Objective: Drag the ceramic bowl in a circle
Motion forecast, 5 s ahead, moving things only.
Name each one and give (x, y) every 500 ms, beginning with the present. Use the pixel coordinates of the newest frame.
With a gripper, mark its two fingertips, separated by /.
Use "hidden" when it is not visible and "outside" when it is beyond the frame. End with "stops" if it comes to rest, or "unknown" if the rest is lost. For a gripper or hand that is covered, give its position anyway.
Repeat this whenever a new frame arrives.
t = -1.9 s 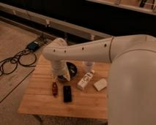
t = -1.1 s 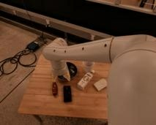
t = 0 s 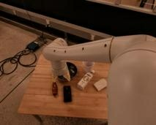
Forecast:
robot's right gripper: (55, 82)/(70, 80) (55, 82)/(70, 80) (55, 81)/(68, 77) (54, 79)/(65, 74) (53, 79)/(64, 73) (53, 79)/(64, 74) (53, 80)/(63, 74) (55, 79)/(62, 75) (58, 78)/(60, 77) (57, 76)/(58, 75) (53, 72)/(54, 72)

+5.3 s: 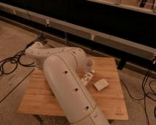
dark ceramic bowl: hidden (55, 71) (64, 71) hidden hidden hidden (56, 74) (64, 73) (71, 70) (65, 68) (61, 69)
robot's right gripper: (45, 74)/(46, 73) (45, 78)/(47, 77) (55, 79)/(56, 78) (61, 74)/(62, 73) (53, 72)/(54, 71) (44, 76)/(45, 75) (45, 81)/(46, 80) (55, 81)/(56, 80) (62, 76)/(63, 76) (55, 72)/(56, 72) (48, 76)/(53, 72)

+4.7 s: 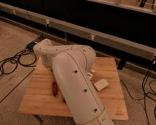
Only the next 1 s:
robot's right gripper: (51, 73)/(53, 72) (48, 77)/(54, 72) (48, 77)/(54, 72)

